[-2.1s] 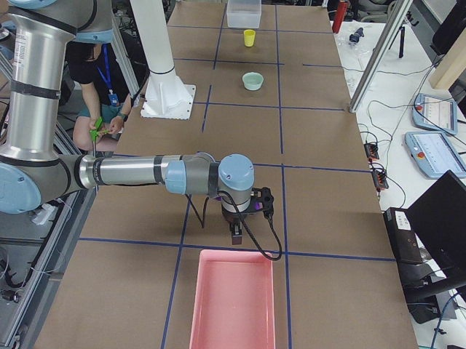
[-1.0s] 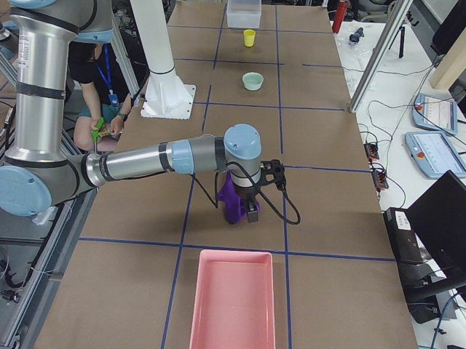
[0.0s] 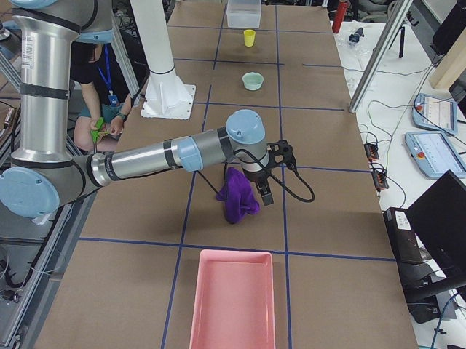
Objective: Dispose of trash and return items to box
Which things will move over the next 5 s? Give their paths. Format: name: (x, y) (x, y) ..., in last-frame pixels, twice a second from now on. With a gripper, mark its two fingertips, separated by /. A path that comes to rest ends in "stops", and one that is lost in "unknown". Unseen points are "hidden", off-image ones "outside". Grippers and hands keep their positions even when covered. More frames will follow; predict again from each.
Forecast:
yellow cup: (249, 38) (249, 38) (249, 38) (250, 38) (250, 39) (250, 25) (251, 11) (252, 1) (251, 5) (250, 8) (250, 11)
robot's left gripper: (276, 4)/(267, 9) (267, 19)/(261, 25) (260, 27)/(257, 31) (256, 32)/(253, 36) (254, 37)/(253, 37) (251, 28)/(251, 29) (255, 8)/(255, 8) outside (255, 2)/(255, 2) (252, 6)/(252, 7) (252, 11)/(252, 11)

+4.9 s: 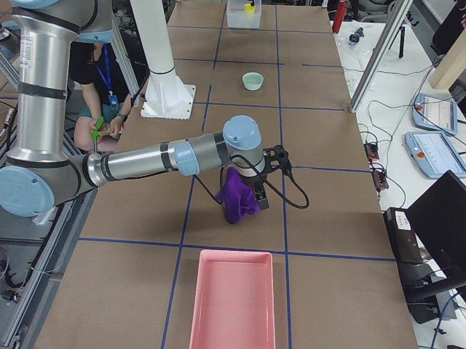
purple cloth: (238, 196) (238, 196) (238, 196) (238, 196) (238, 196) (238, 196) (239, 198) (239, 199) (238, 212) (236, 227) (235, 243)
robot's left gripper: (252, 10)/(252, 10) (253, 13)/(251, 15) (261, 7)/(254, 11) (268, 0)/(260, 6) outside/(264, 4) stops
robot's right gripper: (256, 184)/(264, 207) (256, 183)/(264, 206) (258, 180)/(266, 203) (259, 158)/(266, 179) (249, 156)/(251, 174) (238, 165)/(237, 179) (233, 177)/(233, 180) (241, 180)/(241, 180) (246, 184)/(246, 184) (242, 202)/(242, 202) (241, 247)/(241, 247)

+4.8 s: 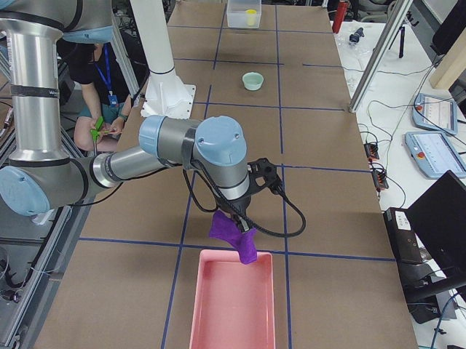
purple cloth: (235, 236) (234, 254) (232, 272) (231, 290) stops
pale green bowl: (253, 81) (253, 81) (253, 81) (253, 81) (253, 81) (253, 81) (253, 81) (253, 79) (256, 68) hidden hidden
robot's left gripper: outside/(267, 3) outside/(268, 3) outside/(270, 3) (272, 14)/(269, 18) (260, 39)/(260, 42) (253, 64)/(255, 67) (252, 73)/(254, 77) (251, 78)/(251, 79) (257, 63)/(257, 63) (272, 25)/(272, 25) outside
robot's right gripper: (240, 225)/(241, 226) (237, 268)/(237, 268) (246, 241)/(252, 259) (258, 209)/(266, 236) stops

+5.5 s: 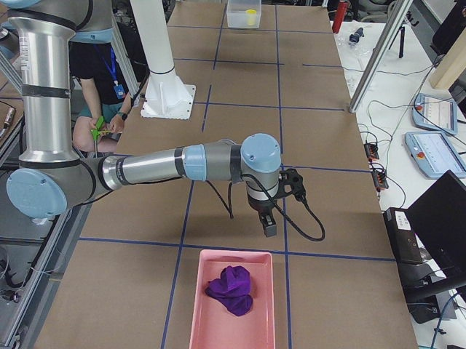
robot's left gripper: outside outside outside/(245, 0) outside/(244, 1) outside outside outside/(248, 3) stops
robot's right gripper: (260, 207)/(269, 233) (261, 206)/(271, 232) (262, 206)/(271, 232) (262, 205)/(272, 231) (264, 200)/(271, 226) (263, 199)/(267, 224) (255, 202)/(258, 227) (251, 203)/(254, 228) (250, 204)/(253, 228) (247, 209)/(250, 233) (244, 225)/(247, 250)

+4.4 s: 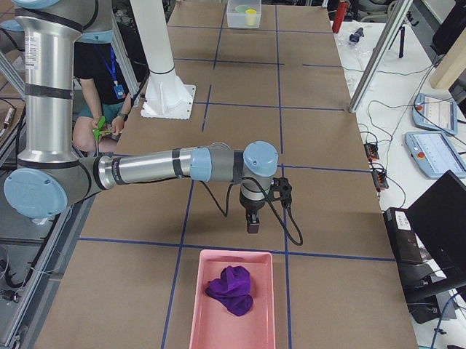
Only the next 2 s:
robot's right gripper: (248, 206)/(251, 231) (245, 222)/(247, 248) stops

